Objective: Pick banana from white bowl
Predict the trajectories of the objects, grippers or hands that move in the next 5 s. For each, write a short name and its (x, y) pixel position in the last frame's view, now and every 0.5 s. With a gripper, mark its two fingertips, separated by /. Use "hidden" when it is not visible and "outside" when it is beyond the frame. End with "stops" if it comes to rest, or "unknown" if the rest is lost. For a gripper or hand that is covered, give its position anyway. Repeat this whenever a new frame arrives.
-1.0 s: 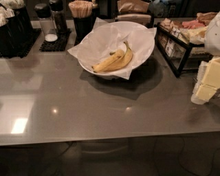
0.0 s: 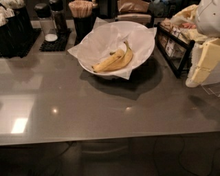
robot gripper: (189, 85)/(171, 21) (178, 72)/(148, 9) (176, 69)/(146, 6) (159, 61)/(130, 7) (144, 55)/(116, 7) (136, 53)/(109, 6) (123, 50)/(93, 6) (121, 58)/(90, 18) (125, 69)/(96, 31) (127, 68)/(99, 31) (129, 68)/(102, 30)

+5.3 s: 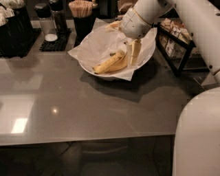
yellow banana: (110, 62) (110, 62) (110, 62) (110, 62) (110, 62) (107, 60) (104, 58) (105, 55) (110, 47) (115, 40) (117, 40)
robot gripper: (131, 67)/(104, 29) (125, 66)/(100, 28) (120, 64)/(96, 26) (117, 69)/(93, 33) (116, 75)/(92, 41) (109, 71)/(94, 49) (103, 67)/(96, 57) (103, 65)/(97, 54) (107, 57)/(101, 45) (111, 50)/(107, 37) (116, 51)/(113, 36)

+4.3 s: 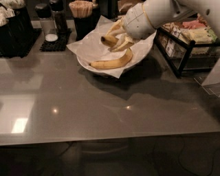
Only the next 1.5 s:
yellow banana: (114, 40) (116, 40) (118, 40) (120, 40)
robot gripper: (110, 50)/(105, 37) (114, 51)/(111, 36) (119, 52)/(117, 36) (121, 53)/(121, 35)

